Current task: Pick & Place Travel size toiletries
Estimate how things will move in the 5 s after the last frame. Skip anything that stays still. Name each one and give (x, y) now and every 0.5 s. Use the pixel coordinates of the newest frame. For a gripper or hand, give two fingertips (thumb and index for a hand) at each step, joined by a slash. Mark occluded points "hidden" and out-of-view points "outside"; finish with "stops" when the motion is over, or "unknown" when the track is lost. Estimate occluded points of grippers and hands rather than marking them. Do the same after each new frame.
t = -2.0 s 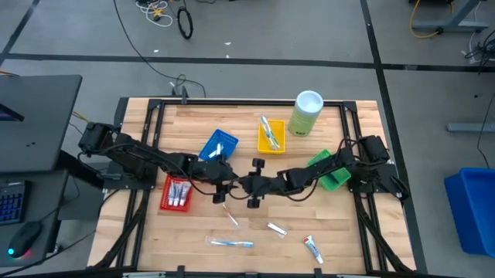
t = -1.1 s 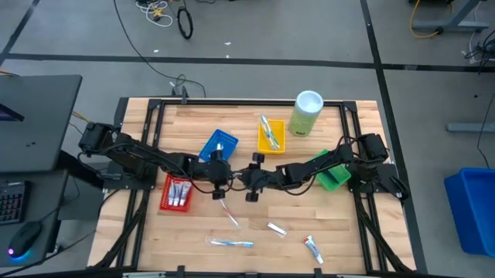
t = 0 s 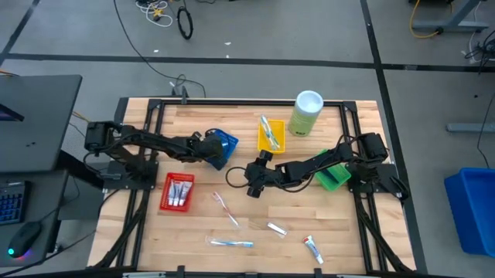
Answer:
wrapped pink toothbrush: (227, 210) (227, 210) (227, 210) (227, 210) (227, 210) (230, 208) (243, 201) (246, 197) (247, 195) (247, 194) (253, 182)
robot's left gripper: (216, 147)/(220, 151) (223, 139)/(228, 145) (226, 154)/(227, 162) (224, 189)/(222, 197) (224, 201)/(221, 209) (226, 204)/(226, 205) (238, 197)/(238, 198) (240, 192)/(240, 193) (240, 188)/(240, 190) (241, 187)/(240, 190) (243, 177)/(242, 184)
robot's right gripper: (245, 175)/(249, 165) (251, 174)/(256, 162) (272, 175)/(278, 167) (268, 183)/(273, 175) (267, 183)/(271, 176) (264, 183)/(269, 176) (248, 198)/(252, 186) (249, 195)/(251, 188) (248, 191)/(248, 190) (248, 191)/(248, 191) (259, 195)/(259, 195)

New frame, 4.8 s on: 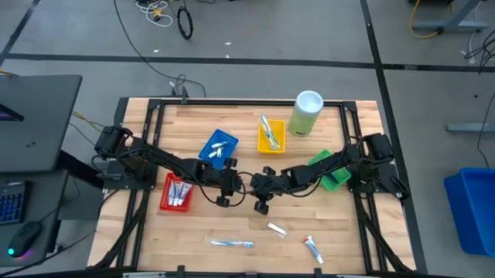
wrapped pink toothbrush: (247, 194) (262, 165) (268, 142) (269, 133) (270, 131) stops
robot's left gripper: (242, 180)/(241, 187) (243, 160)/(244, 169) (224, 142)/(227, 150) (223, 143)/(227, 151) (224, 143)/(227, 151) (223, 143)/(227, 151) (226, 149)/(228, 157) (226, 149)/(228, 157) (228, 154)/(229, 162) (231, 163)/(232, 172) (231, 163)/(232, 172)
robot's right gripper: (251, 195)/(252, 194) (264, 181)/(264, 180) (272, 139)/(273, 139) (271, 136)/(272, 135) (267, 134)/(272, 132) (260, 138)/(267, 132) (255, 168)/(259, 160) (263, 202)/(264, 193) (271, 221)/(271, 213) (281, 227)/(281, 218) (310, 253)/(316, 248)

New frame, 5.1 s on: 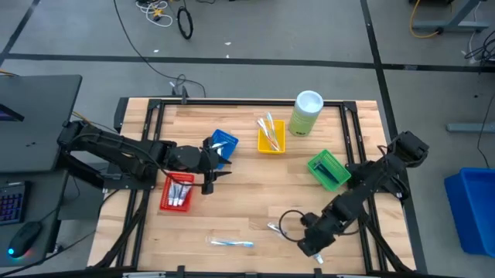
small toothpaste tube: (313, 249) (313, 249) (315, 249) hidden (261, 201) (261, 203) (258, 198) (258, 198) (255, 194) (225, 182) (177, 185)
robot's left gripper: (231, 163)/(231, 172) (232, 163)/(231, 172) (232, 163)/(232, 172) (232, 163)/(232, 172) (236, 171)/(235, 180) (252, 183)/(249, 191) (254, 190)/(251, 198) (252, 193)/(251, 197) (250, 194)/(250, 194) (225, 179)/(225, 180) (172, 178)/(172, 178)
robot's right gripper: (310, 254)/(318, 250) (311, 251)/(318, 245) (313, 252)/(318, 246) (305, 244)/(306, 242) (263, 211)/(263, 209) (258, 205)/(258, 203) (255, 200)/(255, 198) (254, 199)/(254, 196) (253, 197)/(252, 192) (252, 191)/(252, 181) (253, 192)/(253, 183)

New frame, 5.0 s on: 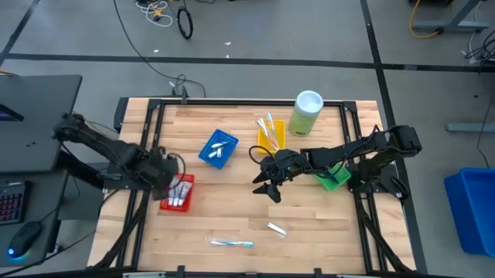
small toothpaste tube: (177, 185) (177, 195) (177, 200) stops
wrapped silver nail clipper: (277, 229) (277, 229) (277, 229) (277, 229) (277, 229) (276, 227) (260, 202) (240, 171) (238, 168) (238, 168) hidden
robot's left gripper: (175, 176)/(175, 176) (175, 190)/(175, 191) (179, 184)/(179, 189) (204, 174)/(204, 180) (208, 170)/(209, 176) (208, 170)/(208, 176) (208, 170)/(209, 176) (215, 167)/(217, 172) (232, 164)/(235, 172) (237, 166)/(239, 173) (238, 166)/(240, 171)
robot's right gripper: (253, 192)/(253, 183) (253, 192)/(253, 184) (254, 193)/(255, 184) (275, 224)/(274, 213) (277, 232)/(277, 221) (277, 227)/(276, 220) (267, 210)/(267, 207) (242, 174)/(242, 171) stops

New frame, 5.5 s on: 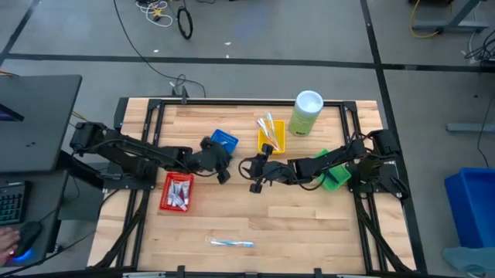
wrapped blue toothbrush: (231, 243) (231, 243) (231, 243) (231, 243) (233, 241) (244, 227) (254, 213) (263, 195) (266, 158) (268, 129) (267, 132)
hand on the left: (2, 231)/(12, 229) (6, 235)/(19, 229) (8, 235)/(23, 230) stops
robot's left gripper: (233, 156)/(234, 159) (215, 139)/(218, 142) (215, 140)/(220, 145) (218, 140)/(224, 146) (221, 146)/(226, 152) (223, 151)/(227, 157) (223, 151)/(227, 157) (223, 151)/(227, 157) (224, 153)/(229, 159) stops
robot's right gripper: (242, 167)/(244, 160) (246, 166)/(250, 155) (242, 178)/(245, 166) (243, 230)/(240, 217) (233, 248)/(232, 235) (235, 245)/(233, 236) (235, 235)/(235, 234) (271, 190)/(271, 188) (273, 143)/(275, 142) (268, 129)/(269, 128) (268, 131)/(270, 131)

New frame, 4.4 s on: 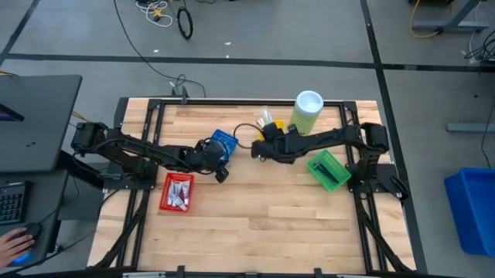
robot's left gripper: (224, 155)/(229, 161) (224, 155)/(229, 161) (224, 155)/(228, 161) (222, 150)/(225, 157) (190, 138)/(194, 145) (184, 138)/(186, 146) (181, 138)/(183, 146) (182, 141)/(184, 150) (188, 146)/(189, 155) (194, 153)/(194, 162) (195, 155)/(195, 163)
robot's right gripper: (271, 130)/(273, 129) (269, 130)/(270, 129) (264, 137)/(269, 134) (268, 134)/(274, 129) (286, 153)/(287, 148) (304, 163)/(304, 160) (320, 175)/(319, 173) (318, 178)/(317, 176) (316, 179)/(315, 177) stops

